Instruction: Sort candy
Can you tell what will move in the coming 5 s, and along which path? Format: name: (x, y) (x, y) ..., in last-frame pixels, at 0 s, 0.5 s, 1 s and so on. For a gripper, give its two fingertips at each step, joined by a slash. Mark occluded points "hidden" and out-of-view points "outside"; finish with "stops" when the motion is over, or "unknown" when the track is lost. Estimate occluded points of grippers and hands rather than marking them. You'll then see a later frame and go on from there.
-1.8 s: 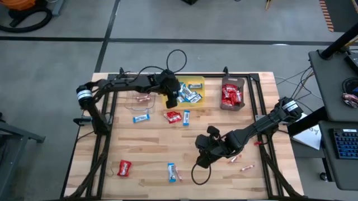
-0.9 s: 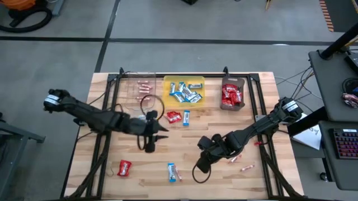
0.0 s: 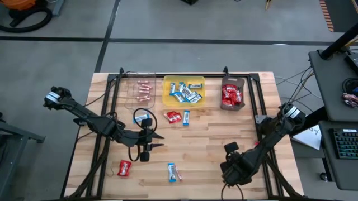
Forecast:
pink candy roll: hidden hidden hidden hidden hidden (188, 157) (181, 152) (181, 152) (179, 151) (174, 145) hidden
robot's left gripper: (164, 139)/(164, 144) (164, 139)/(164, 144) (164, 139)/(164, 144) (165, 139)/(164, 144) (167, 142)/(167, 148) (167, 141)/(165, 150) (177, 147)/(175, 156) (184, 149)/(183, 157) (184, 152)/(183, 153) (177, 144)/(177, 144) (149, 105)/(149, 105)
robot's right gripper: (234, 163)/(234, 161) (235, 164)/(233, 158) (235, 162)/(234, 157) (232, 159)/(232, 159) (212, 161)/(212, 161) (189, 157)/(189, 157) (181, 152)/(181, 152) (180, 151)/(180, 151) (180, 151)/(180, 151) (181, 150)/(181, 143) (182, 150)/(182, 142)

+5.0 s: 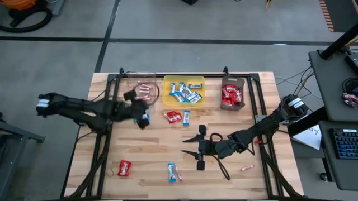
robot's left gripper: (149, 105)/(149, 105) (138, 99)/(138, 99) (137, 98)/(137, 101) (148, 103)/(148, 107) (148, 129)/(148, 132) (147, 137)/(147, 142) (138, 122)/(139, 125) (138, 119)/(138, 119) (142, 128)/(142, 128) (144, 130)/(144, 130) (143, 123)/(145, 127)

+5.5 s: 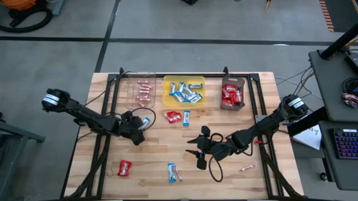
blue wrapped candy bar: (144, 124) (150, 128) (158, 132) (171, 135) (176, 134) (176, 133) (175, 131) (177, 118) hidden hidden hidden
robot's left gripper: (141, 122)/(144, 128) (143, 126)/(144, 127) (158, 134)/(158, 135) (171, 134)/(172, 135) (175, 134)/(175, 136) (177, 134)/(177, 136) (176, 133)/(177, 136) (165, 126)/(167, 131) (155, 126)/(157, 132) (153, 128)/(156, 134) (154, 131)/(157, 137)
robot's right gripper: (186, 150)/(187, 143) (186, 150)/(187, 143) (182, 141)/(185, 136) (179, 136)/(182, 132) (179, 135)/(182, 131) (179, 132)/(180, 131) (180, 132)/(180, 132) (180, 119)/(180, 119) (189, 86)/(189, 86) (191, 84)/(192, 84) (184, 97)/(187, 95)

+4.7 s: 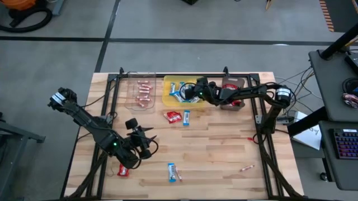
pink candy roll: (247, 168) (247, 168) (247, 168) (247, 168) hidden hidden hidden hidden hidden hidden (187, 161)
robot's left gripper: (153, 128)/(156, 135) (156, 135)/(158, 142) (161, 143)/(160, 150) (161, 146)/(159, 153) (158, 140)/(157, 147) (158, 140)/(157, 147) (158, 140)/(158, 147) (159, 141)/(158, 148) (161, 146)/(159, 153) (164, 151)/(162, 158) (165, 151)/(163, 159)
robot's right gripper: (191, 86)/(194, 85) (180, 114)/(183, 112) (185, 149)/(187, 146) (201, 161)/(205, 160) (240, 168)/(242, 164) (249, 176)/(249, 170) (247, 172)/(247, 167) (247, 172)/(246, 167) (245, 170)/(245, 169) (217, 172)/(217, 171) (185, 162)/(185, 160)

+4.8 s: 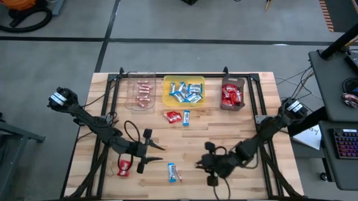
pink candy roll: (196, 165) (173, 154) (172, 151) hidden hidden hidden hidden hidden (145, 105) stops
robot's left gripper: (165, 151)/(163, 158) (167, 151)/(166, 159) (176, 149)/(175, 157) (175, 149)/(175, 151) (160, 121)/(160, 123) (140, 101)/(140, 102) (136, 94)/(136, 96) (136, 94)/(137, 98) (141, 114)/(141, 117) (135, 145)/(136, 148) (125, 162)/(128, 165)
robot's right gripper: (197, 167)/(197, 166) (174, 155)/(174, 153) (171, 152)/(171, 151) (172, 151)/(171, 146) (179, 136)/(181, 127) (178, 138)/(180, 129) (179, 139)/(181, 130) (179, 139)/(181, 130) (180, 139)/(182, 130) (180, 141)/(182, 132) (181, 143)/(182, 133)

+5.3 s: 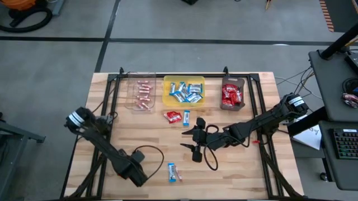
red candy packet: hidden hidden hidden (157, 160) (165, 157) (171, 156) (177, 155) (179, 154) (192, 126) hidden hidden
robot's left gripper: (128, 165)/(132, 170) (128, 164)/(132, 169) (132, 165)/(132, 166) (155, 160)/(155, 160) (165, 159)/(165, 159) (170, 157)/(170, 157) (174, 157)/(174, 157) (174, 153)/(174, 155) (169, 143)/(168, 148) (164, 139)/(164, 144) (165, 137)/(165, 142)
robot's right gripper: (181, 143)/(182, 134) (180, 143)/(182, 134) (181, 144)/(182, 135) (183, 152)/(183, 143) (184, 159)/(184, 150) (179, 157)/(179, 148) (177, 158)/(177, 152) (178, 154)/(178, 154) (190, 132)/(190, 132) (223, 94)/(223, 94) (236, 87)/(236, 87)

